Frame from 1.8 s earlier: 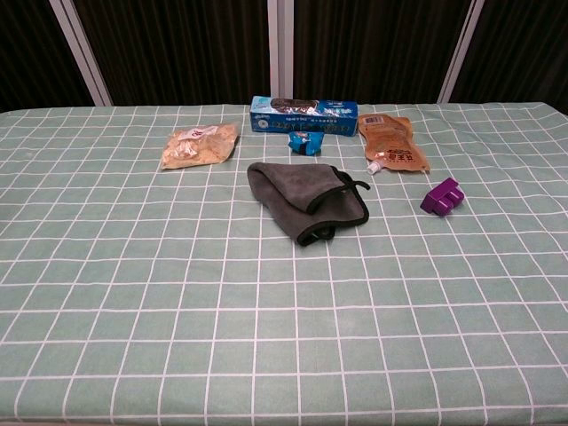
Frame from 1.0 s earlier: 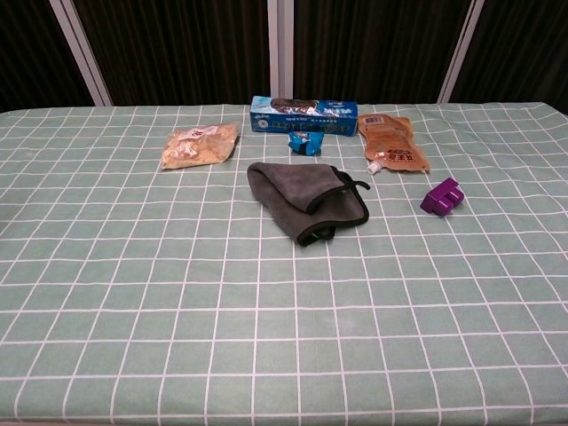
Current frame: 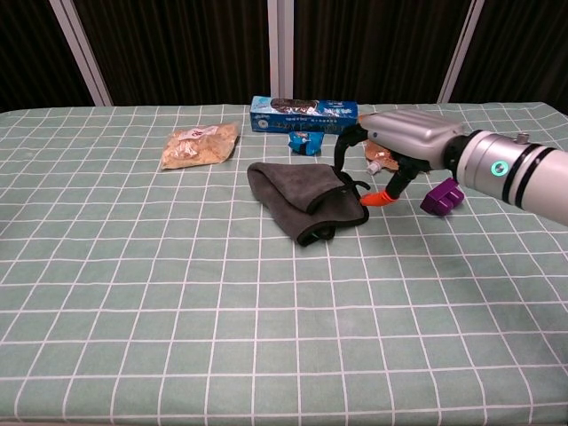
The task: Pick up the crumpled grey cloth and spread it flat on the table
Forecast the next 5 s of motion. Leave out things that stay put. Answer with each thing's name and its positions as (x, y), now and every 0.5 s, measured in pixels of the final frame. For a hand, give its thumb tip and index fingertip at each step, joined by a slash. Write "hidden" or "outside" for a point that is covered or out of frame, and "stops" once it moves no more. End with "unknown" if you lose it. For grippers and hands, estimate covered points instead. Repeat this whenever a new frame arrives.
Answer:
grey cloth with green underside: (308, 199) (307, 198) (309, 188) (325, 156) (320, 136) (268, 146) (256, 142) (246, 141) stops
left robot hand: outside outside outside (63, 153)/(80, 89) (116, 169)/(133, 123) (145, 183)/(156, 149) (193, 175)/(191, 152) (222, 186)/(213, 159) (227, 191)/(210, 165) (211, 183)/(203, 164) (195, 168)/(195, 154)
right robot hand: (361, 201)/(337, 173) (340, 191)/(325, 173) (323, 151)/(316, 139) (328, 68)/(324, 55) (309, 28)/(306, 17) (241, 44)/(238, 36) (228, 40)/(227, 32) (214, 49)/(216, 40) (211, 52)/(213, 43) (220, 57)/(220, 47) (239, 57)/(237, 45)

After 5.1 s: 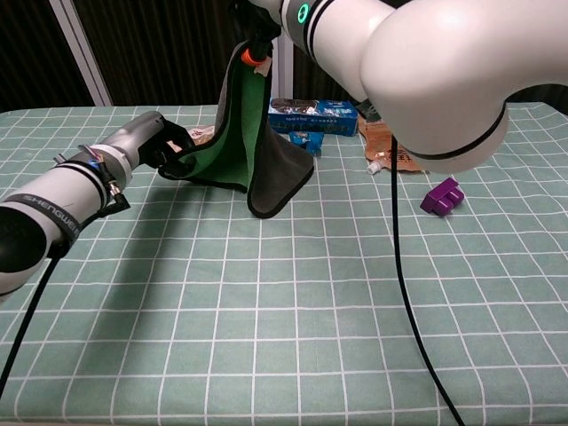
grey cloth with green underside: (247, 145) (247, 129) (256, 93) (251, 85) (263, 153) (264, 209) (255, 255) (255, 255) (255, 256) (261, 257) (264, 257)
left robot hand: (193, 165)/(193, 151) (183, 127)/(180, 108) (161, 38)/(156, 16) (146, 23)/(146, 19) (162, 108)/(166, 91) (177, 186)/(194, 178) (178, 273)/(224, 199) (129, 209)/(158, 137) (109, 186)/(131, 115) (110, 187)/(132, 116) (59, 170)/(75, 97)
right robot hand: (243, 56)/(241, 44) (288, 40)/(287, 28) (328, 0)/(327, 0) outside (345, 91)/(344, 79) (351, 178)/(351, 166) (336, 241)/(308, 168) (336, 259)/(323, 216) (323, 282)/(319, 250) (349, 315)/(346, 286) (434, 234)/(432, 212)

